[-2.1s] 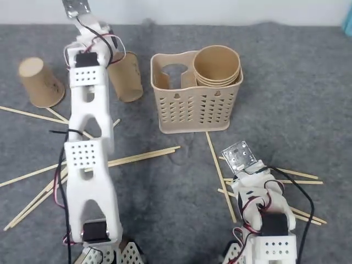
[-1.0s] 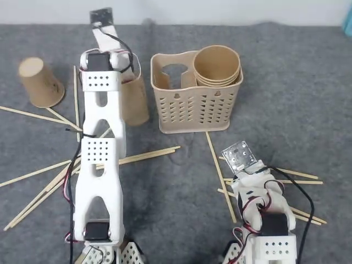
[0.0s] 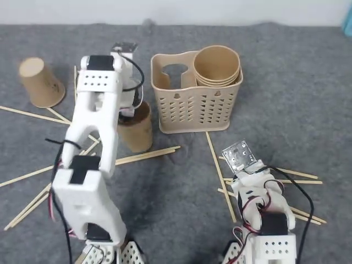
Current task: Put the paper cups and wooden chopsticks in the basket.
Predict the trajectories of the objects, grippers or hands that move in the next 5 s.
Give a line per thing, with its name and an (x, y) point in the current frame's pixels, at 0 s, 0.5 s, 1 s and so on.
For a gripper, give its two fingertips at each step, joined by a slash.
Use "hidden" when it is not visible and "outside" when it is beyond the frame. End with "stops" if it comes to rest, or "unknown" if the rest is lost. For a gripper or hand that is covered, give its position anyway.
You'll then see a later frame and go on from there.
brown paper cup: (135, 126) (135, 128) (135, 128) (135, 128) (135, 128) (135, 128) (129, 124) (123, 119) (117, 114) (111, 75) (155, 40)
left gripper: (127, 119)/(132, 119) (119, 114)/(125, 114) (118, 128)/(130, 129) (117, 127)/(128, 128) (116, 127)/(127, 127) (114, 127)/(125, 125) (109, 122)/(118, 121) (103, 118)/(110, 117) (98, 114)/(103, 113) (83, 72)/(88, 70) (120, 31)/(126, 31)

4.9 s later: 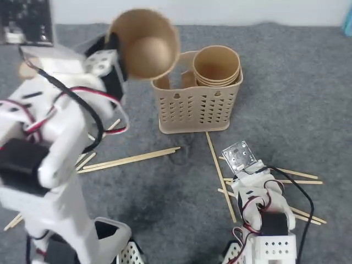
brown paper cup: (144, 45) (198, 20) (215, 48) (217, 67) stops
brown paper cup: (41, 82) (41, 82) (41, 82) (41, 82) (41, 82) (41, 82) (41, 82) (42, 82) (42, 82) (45, 80) (48, 79)
left gripper: (108, 37)/(114, 36) (167, 8)/(173, 8) (190, 37)/(196, 37) (191, 50)/(211, 51) (205, 60)/(215, 60) (209, 69)/(216, 68) (193, 59)/(200, 57) (127, 52)/(135, 47) (37, 56)/(44, 47) (31, 70)/(38, 63) (43, 81)/(51, 77)

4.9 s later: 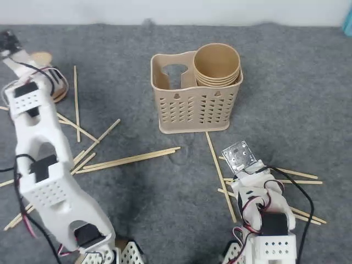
brown paper cup: (47, 78) (51, 80) (52, 82) (54, 83) (76, 93) (88, 90) (93, 84) (102, 91) (116, 110) (129, 131) (131, 137)
wooden chopstick: (84, 154) (84, 154) (84, 154) (84, 154) (84, 154) (84, 154) (84, 154) (84, 154) (85, 159) (86, 166) (86, 166)
left gripper: (43, 84)/(51, 79) (43, 70)/(51, 66) (52, 72)/(59, 68) (61, 73)/(67, 69) (86, 92)/(93, 89) (72, 82)/(78, 79) (66, 68)/(72, 65) (85, 75)/(90, 72) (107, 96)/(113, 94) (125, 118)/(130, 117) (124, 128)/(131, 128)

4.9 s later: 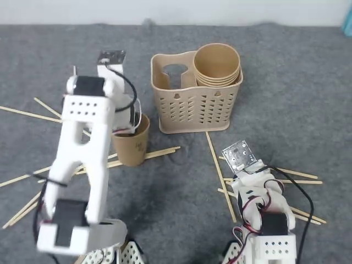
brown paper cup: (131, 137) (131, 137) (131, 137) (130, 137) (123, 135) (119, 116) (131, 51) (202, 43) (217, 48) (215, 53) (217, 65)
wooden chopstick: (86, 166) (86, 166) (86, 166) (81, 168) (76, 170) (74, 172) stops
left gripper: (125, 129)/(131, 129) (120, 124)/(129, 123) (115, 119)/(127, 118) (106, 122)/(117, 120) (106, 122)/(111, 121) (102, 103)/(107, 102) (106, 51)/(111, 49) (170, 40)/(176, 38) (188, 44)/(194, 43) (190, 50)/(196, 49) (132, 53)/(167, 44)

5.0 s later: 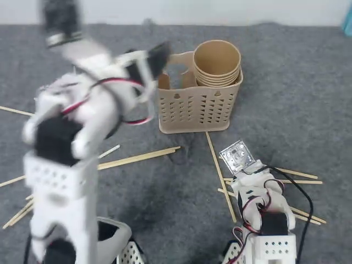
left gripper: (132, 53)/(167, 44) (88, 100)/(93, 96) (89, 117)/(94, 113) (90, 134)/(94, 131) (90, 144)/(95, 142) stops
right gripper: (238, 184)/(242, 182) (238, 184)/(242, 182) (235, 177)/(239, 171) (233, 170)/(235, 160) (231, 166)/(233, 153) (231, 165)/(233, 154) (232, 164)/(234, 155) (235, 163)/(236, 159) (238, 161)/(239, 157) (219, 123)/(222, 119) (209, 73)/(214, 70)

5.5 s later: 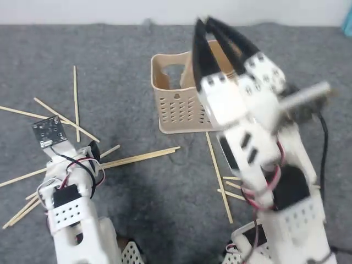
wooden chopstick: (195, 50) (177, 39) (183, 71) (176, 73) (169, 74) (166, 75) stops
right gripper: (200, 20)/(208, 18) (175, 9)/(181, 8) (181, 42)/(188, 41) (195, 78)/(202, 76) (209, 113)/(216, 110) (218, 147)/(226, 144) (224, 180)/(233, 176) (217, 172)/(228, 168) (212, 168)/(224, 164) (213, 171)/(223, 167) (213, 174)/(223, 171)

